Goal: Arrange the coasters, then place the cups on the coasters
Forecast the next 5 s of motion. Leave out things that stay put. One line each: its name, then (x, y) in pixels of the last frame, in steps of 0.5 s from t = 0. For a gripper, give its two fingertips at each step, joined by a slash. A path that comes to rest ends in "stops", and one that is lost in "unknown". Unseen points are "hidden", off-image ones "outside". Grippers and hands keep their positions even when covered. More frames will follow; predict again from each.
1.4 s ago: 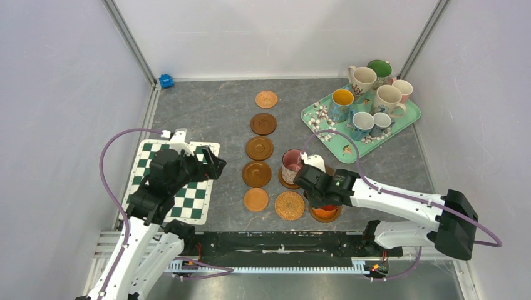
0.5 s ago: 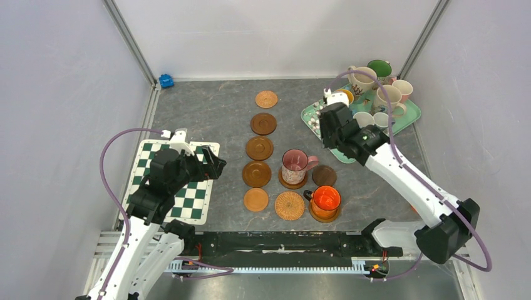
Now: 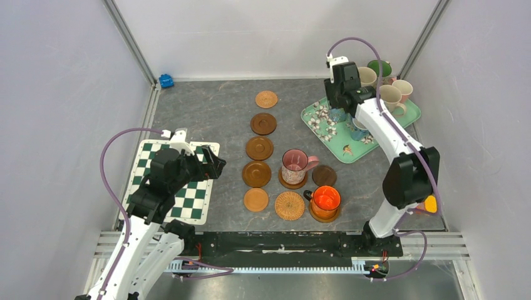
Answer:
blue mug with yellow interior: (341, 104) (340, 105) (339, 106) (337, 105) (324, 95) (276, 114) (280, 141) (285, 167) (290, 194) stops
robot's left gripper: (203, 162)/(224, 161) (202, 162)/(224, 161) (202, 163)/(224, 161) (202, 163)/(224, 161) (202, 163)/(224, 161) (202, 163)/(223, 161) (193, 163)/(216, 160) (186, 163)/(209, 158) stops
robot's right gripper: (334, 102)/(343, 100) (333, 92)/(342, 89) (329, 103)/(336, 101) (327, 101)/(327, 101) (313, 91)/(313, 91) (270, 117)/(271, 116) (255, 177)/(255, 175) (281, 206)/(281, 205) stops

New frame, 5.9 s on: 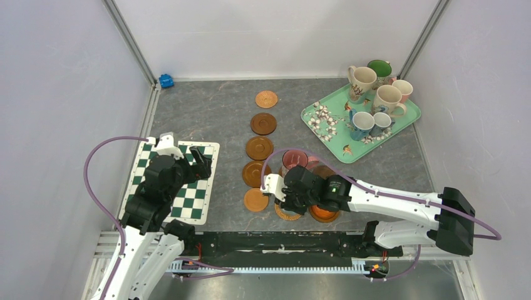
blue mug with white interior: (361, 125) (361, 125) (361, 125) hidden (361, 125) (361, 125) (353, 122) (329, 113) (288, 115) hidden hidden
robot's left gripper: (186, 164)/(210, 159) (186, 164)/(210, 159) (188, 164)/(211, 159) (190, 164)/(213, 160) (192, 163)/(214, 160) (192, 163)/(215, 159) (192, 163)/(215, 159) (191, 163)/(214, 159) (186, 163)/(209, 158) (170, 163)/(195, 155) (163, 165)/(188, 155)
robot's right gripper: (285, 208)/(285, 206) (271, 201)/(274, 190) (271, 153)/(278, 146) (326, 116)/(335, 114) (356, 118)/(366, 117) (350, 126)/(356, 125) (350, 119)/(350, 119) (326, 115)/(326, 115) (282, 117)/(282, 117) (247, 152)/(247, 151) (241, 186)/(241, 186)

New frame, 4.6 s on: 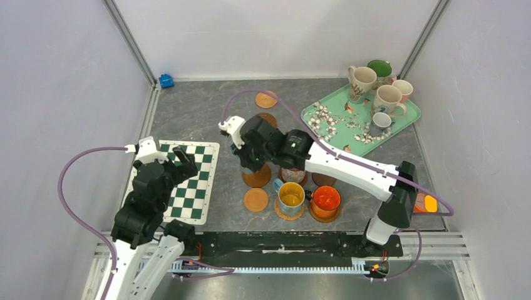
robot's left gripper: (167, 164)/(192, 155) (163, 165)/(187, 156) (162, 166)/(187, 156) (162, 166)/(187, 156) (162, 166)/(187, 156) (163, 166)/(187, 156) (167, 164)/(192, 156) (177, 163)/(200, 157) (181, 163)/(205, 157) stops
robot's right gripper: (243, 163)/(243, 163) (244, 188)/(244, 188) (245, 192)/(245, 192) (245, 196)/(245, 196) (245, 199)/(245, 198) (241, 204)/(246, 198) (254, 146)/(262, 140) (337, 97)/(346, 95) (348, 79)/(358, 76) (350, 82)/(360, 79) (350, 79)/(351, 79)

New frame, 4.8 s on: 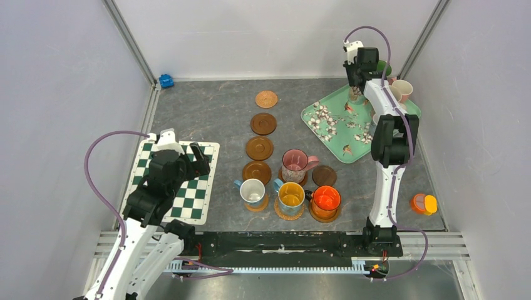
tall cream patterned mug: (359, 84) (353, 89) (335, 80) (282, 116) (252, 153) (251, 160) stops
robot's left gripper: (183, 163)/(207, 157) (182, 163)/(206, 157) (180, 162)/(204, 156) (178, 162)/(202, 156) (172, 164)/(197, 157) stops
robot's right gripper: (352, 79)/(355, 78) (345, 82)/(345, 82) (324, 74)/(324, 74) (278, 117)/(279, 116) (249, 156)/(249, 155) (248, 165)/(248, 165) (251, 168)/(251, 168) (252, 172)/(252, 171) (251, 172)/(251, 171) (250, 172)/(250, 169) (245, 162)/(246, 152)

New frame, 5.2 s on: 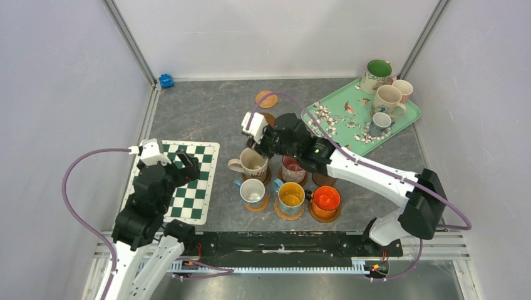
wide cream mug: (387, 101) (387, 101) (387, 101) (387, 101) hidden (387, 101) (387, 101) (381, 101) (360, 100) (325, 100) (288, 113)
robot's left gripper: (171, 165)/(196, 158) (175, 164)/(199, 157) (178, 164)/(202, 158) (182, 164)/(206, 159) (182, 164)/(206, 158) (183, 164)/(207, 158) (183, 164)/(207, 158) (182, 164)/(206, 158) (181, 163)/(205, 158) (180, 162)/(204, 157) (176, 163)/(200, 157)
robot's right gripper: (249, 145)/(252, 138) (295, 114)/(302, 112) (319, 112)/(327, 111) (337, 101)/(346, 101) (367, 83)/(379, 84) (378, 87)/(390, 88) (375, 91)/(385, 91) (374, 91)/(375, 91) (356, 87)/(356, 87) (321, 81)/(321, 81) (272, 106)/(272, 106)

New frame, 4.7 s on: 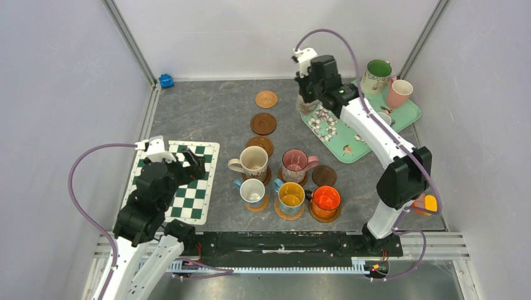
wide cream mug: (310, 99) (273, 123) (256, 133) hidden hidden hidden hidden hidden (255, 133) stops
robot's left gripper: (179, 162)/(203, 157) (175, 163)/(199, 156) (173, 163)/(197, 156) (173, 163)/(197, 156) (173, 163)/(197, 156) (173, 163)/(197, 156) (173, 163)/(197, 156) (173, 163)/(197, 156) (176, 162)/(200, 156) (206, 154)/(206, 154) (217, 141)/(217, 141)
robot's right gripper: (301, 91)/(301, 91) (257, 119)/(258, 119) (244, 133)/(244, 133) (243, 138)/(243, 137) (245, 138)/(245, 138) (245, 138)/(245, 138) (243, 134)/(243, 134) (243, 137)/(244, 136) (238, 129)/(246, 122) (267, 120)/(271, 117) (283, 129)/(287, 127)

